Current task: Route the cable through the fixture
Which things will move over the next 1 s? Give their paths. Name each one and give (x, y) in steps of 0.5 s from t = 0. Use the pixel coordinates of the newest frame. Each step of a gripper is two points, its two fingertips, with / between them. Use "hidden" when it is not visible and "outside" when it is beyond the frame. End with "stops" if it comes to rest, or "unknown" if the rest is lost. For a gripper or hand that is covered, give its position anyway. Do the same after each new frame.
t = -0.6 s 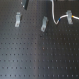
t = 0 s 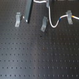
white cable with colored tape: (53, 27) (53, 25) (53, 22)
robot gripper: (48, 6)/(47, 3) (43, 9)/(42, 6) (39, 12)/(38, 9)

